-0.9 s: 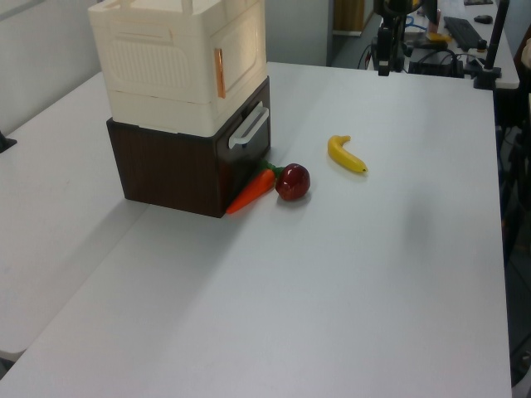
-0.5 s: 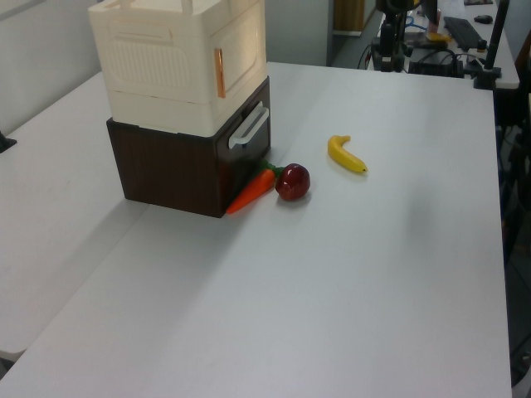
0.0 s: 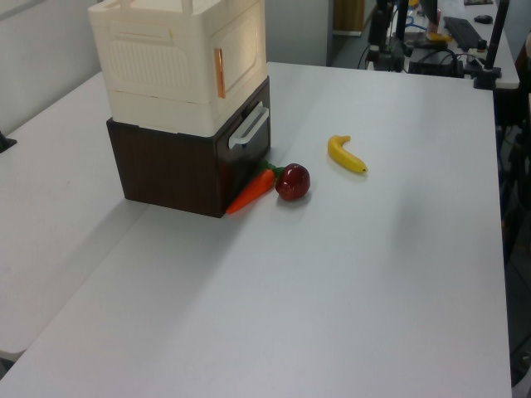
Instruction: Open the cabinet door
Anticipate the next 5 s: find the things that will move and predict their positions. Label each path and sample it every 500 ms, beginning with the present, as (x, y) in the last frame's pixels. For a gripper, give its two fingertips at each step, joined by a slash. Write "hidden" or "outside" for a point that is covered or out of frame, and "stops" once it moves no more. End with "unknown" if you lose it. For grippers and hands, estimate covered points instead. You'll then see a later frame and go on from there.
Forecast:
gripper: (382, 49)/(375, 64) (311, 43)/(301, 57) (262, 48)/(250, 62) (241, 54)/(230, 71) (232, 61)/(221, 75) (228, 68)/(221, 77) (226, 65)/(219, 74) (224, 65)/(218, 72) (222, 72)/(219, 76) (222, 72)/(220, 76) (231, 73)/(228, 76)

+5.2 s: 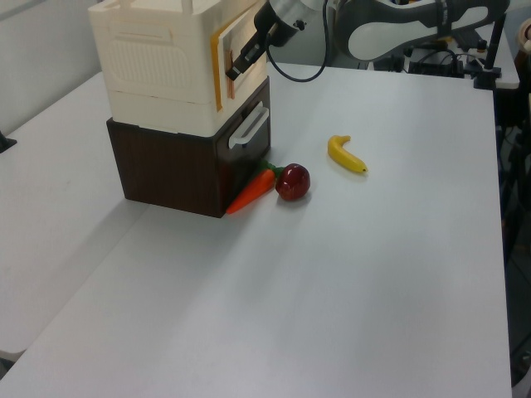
cream cabinet door with copper handle: (243, 54) (249, 54) (255, 55) (259, 55) (260, 55) (263, 55) (268, 54) (287, 52) (298, 49) (306, 45) (313, 40)
gripper: (233, 73)/(230, 76) (250, 74)/(243, 82) (279, 70)/(267, 84) (296, 33)/(280, 48) (266, 9)/(248, 21) (248, 27)/(230, 40) (255, 35)/(237, 49) (284, 34)/(268, 51) (315, 50)/(299, 70) (334, 60)/(322, 79) (342, 57)/(329, 75)

